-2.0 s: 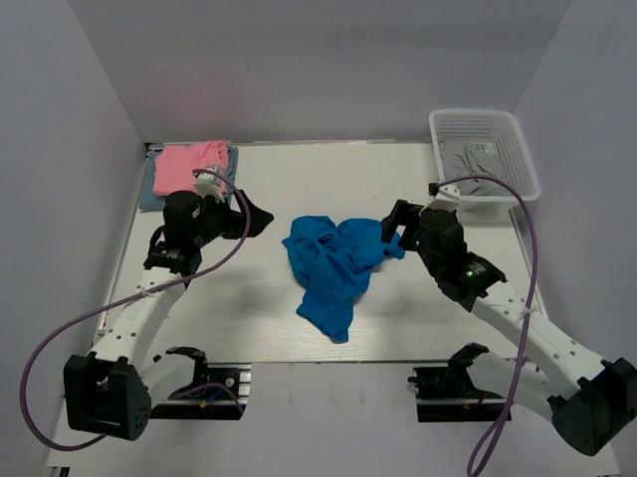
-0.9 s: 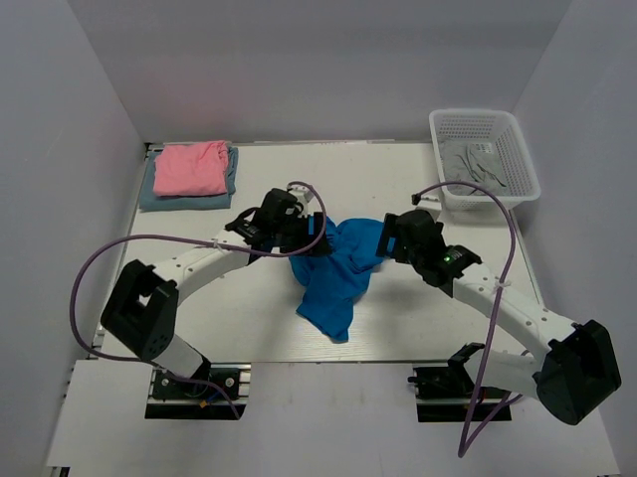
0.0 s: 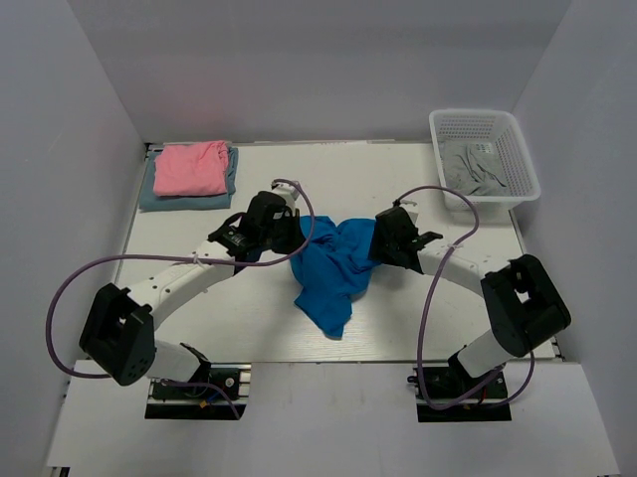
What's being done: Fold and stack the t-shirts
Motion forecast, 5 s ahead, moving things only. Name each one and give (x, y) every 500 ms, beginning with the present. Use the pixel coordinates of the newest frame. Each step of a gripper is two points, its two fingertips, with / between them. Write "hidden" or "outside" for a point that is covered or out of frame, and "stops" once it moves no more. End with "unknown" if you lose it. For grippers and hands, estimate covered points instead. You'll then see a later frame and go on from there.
blue t-shirt: (333, 263) (333, 262) (334, 234) (308, 260) (314, 280) (317, 286) stops
robot's left gripper: (306, 242)/(306, 242) (299, 242)/(299, 242) (244, 203)/(244, 203) (208, 194)/(208, 194) (233, 230)/(251, 223) (236, 226)/(269, 215) (260, 268)/(290, 263) (249, 274)/(280, 267) (257, 270)/(287, 264) (260, 266)/(274, 263) (255, 265)/(272, 261)
robot's right gripper: (373, 253)/(394, 257) (378, 246)/(378, 246) (414, 206)/(414, 206) (422, 192)/(422, 192) (378, 214)/(378, 214) (372, 201)/(403, 205) (381, 225)/(411, 229) stops

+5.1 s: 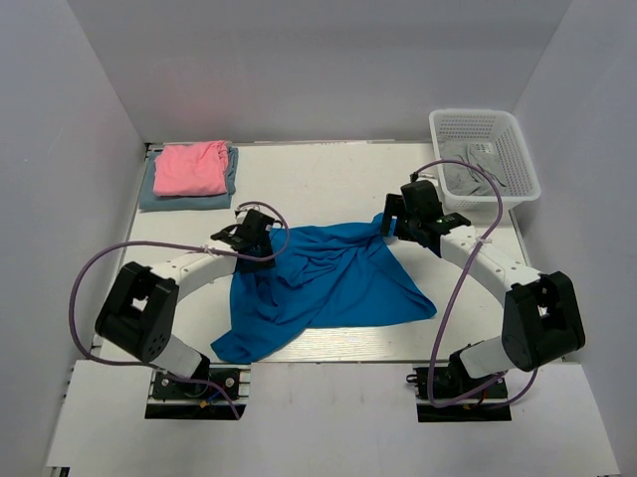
blue t-shirt: (317, 286) (317, 286) (318, 285) (318, 284) (319, 282) (322, 274) (329, 251) (327, 235) (325, 253) (322, 264) (324, 277)
robot's left gripper: (252, 267)/(269, 263) (260, 259)/(260, 259) (262, 235)/(262, 235) (262, 235)/(262, 235) (262, 236)/(262, 236) (260, 236)/(260, 236) (238, 201)/(238, 201) (181, 175)/(181, 175) (141, 154)/(141, 154) (253, 158)/(267, 155) (237, 194)/(270, 186)
robot's right gripper: (385, 226)/(415, 231) (387, 228)/(417, 233) (387, 238)/(413, 242) (384, 222)/(397, 225) (370, 218)/(389, 219) (389, 210)/(389, 210) (415, 185)/(415, 185) (458, 177)/(458, 177) (477, 177)/(477, 177) (405, 199)/(408, 199) (390, 217)/(420, 223)

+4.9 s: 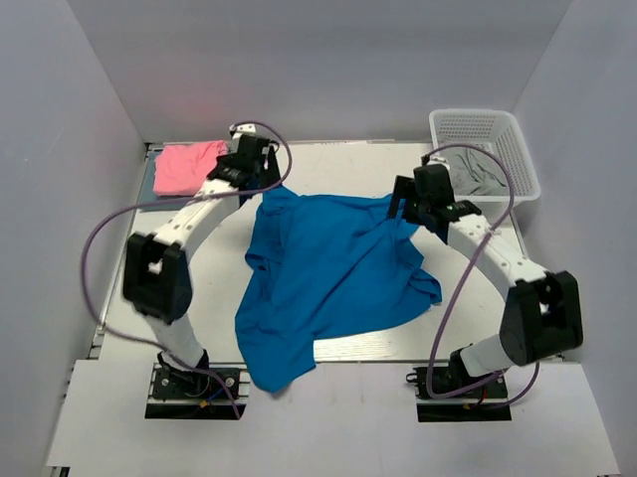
blue t-shirt: (324, 277) (324, 277) (324, 255) (324, 235) (324, 235) (324, 235) (324, 234) (324, 234) (324, 234) (324, 233) (318, 220)
robot's left gripper: (237, 186)/(270, 179) (256, 271)/(286, 264) (262, 231)/(290, 221) (242, 218)/(271, 206) (212, 309)/(238, 286) (216, 323)/(238, 301) (232, 300)/(232, 300) (228, 297)/(228, 297) (226, 298)/(226, 298) (226, 297)/(226, 297) (211, 220)/(211, 220)
robot's right gripper: (392, 209)/(422, 215) (374, 262)/(401, 269) (367, 241)/(393, 250) (378, 218)/(406, 225) (393, 249)/(422, 260) (395, 256)/(424, 267) (402, 273)/(432, 283) (403, 296)/(431, 305) (419, 300)/(432, 305) (415, 297)/(415, 297) (429, 228)/(429, 228)

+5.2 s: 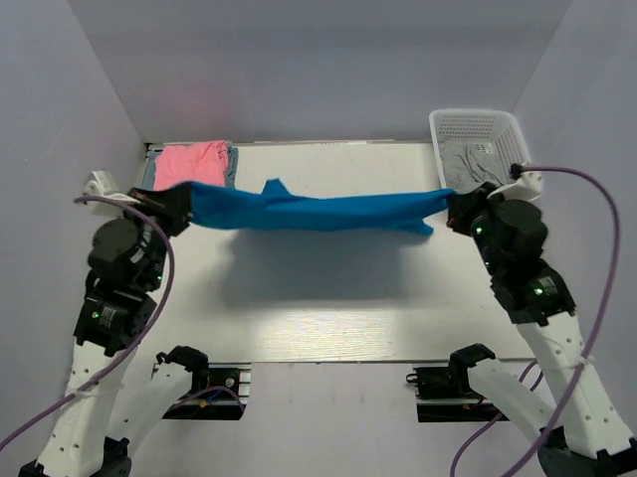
blue t-shirt: (313, 211) (290, 216) (302, 260) (311, 285) (317, 296) (317, 294) (319, 289) (320, 265) (318, 258) stops
robot's left gripper: (186, 183)/(186, 183) (79, 129)/(79, 129) (32, 146)/(32, 146) (226, 143)/(227, 142) (232, 175)/(263, 166) (227, 227)/(258, 216) (237, 234)/(266, 224) (245, 204)/(272, 195) (244, 184)/(273, 177) (227, 242)/(257, 230) (228, 276)/(256, 262)
robot's right gripper: (451, 194)/(451, 194) (540, 149)/(540, 149) (577, 178)/(577, 178) (445, 190)/(445, 190) (408, 197)/(439, 206) (396, 241)/(425, 248) (397, 236)/(425, 245) (405, 225)/(432, 235) (397, 199)/(424, 206) (393, 264)/(419, 274) (406, 264)/(432, 278)

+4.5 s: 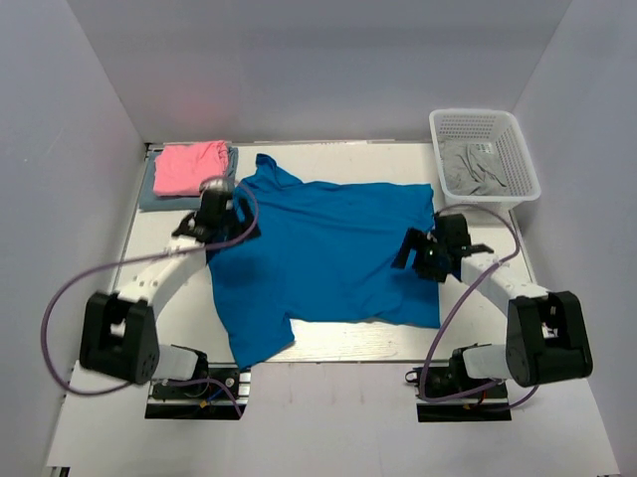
blue t-shirt: (317, 256) (319, 254) (320, 253) (320, 253) (320, 253) (320, 253) (320, 252) (320, 252) (320, 252) (322, 248) (322, 240)
robot's left gripper: (227, 242)/(257, 231) (228, 276)/(256, 261) (227, 272)/(256, 258) (227, 309)/(257, 292) (231, 361)/(262, 344) (250, 356)/(250, 356) (252, 341)/(252, 341) (253, 334)/(253, 334) (254, 332)/(254, 332) (263, 299)/(263, 299) (259, 258)/(259, 258)
robot's right gripper: (393, 264)/(419, 274) (406, 264)/(432, 278) (409, 260)/(436, 271) (413, 267)/(440, 279) (409, 272)/(436, 283) (411, 270)/(438, 281) (420, 285)/(447, 301) (427, 301)/(450, 324) (434, 312)/(434, 312) (432, 300)/(432, 300) (432, 267)/(432, 267)

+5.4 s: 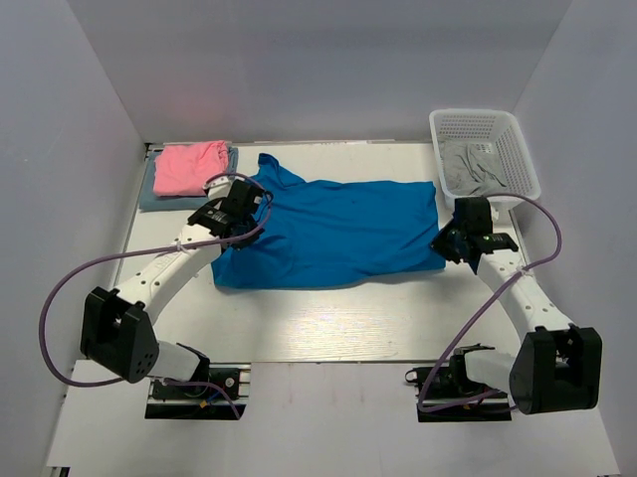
blue t-shirt: (321, 231) (321, 227) (321, 227) (321, 227) (321, 227) (321, 227) (321, 228) (320, 233) (322, 265) (324, 277) (324, 279)
robot's left gripper: (249, 236)/(249, 236) (239, 215)/(239, 215) (222, 210)/(249, 195) (226, 225)/(256, 210) (231, 249)/(259, 234) (229, 252)/(257, 237) (232, 251)/(260, 236) (231, 267)/(258, 250) (229, 316)/(254, 295) (233, 244)/(262, 227) (241, 208)/(268, 195)
robot's right gripper: (433, 245)/(433, 245) (433, 234)/(433, 234) (424, 208)/(442, 222) (405, 226)/(430, 241) (393, 219)/(418, 231) (401, 204)/(426, 216) (408, 221)/(436, 234) (398, 242)/(424, 255) (408, 283)/(436, 297) (407, 245)/(436, 256) (408, 245)/(438, 255)

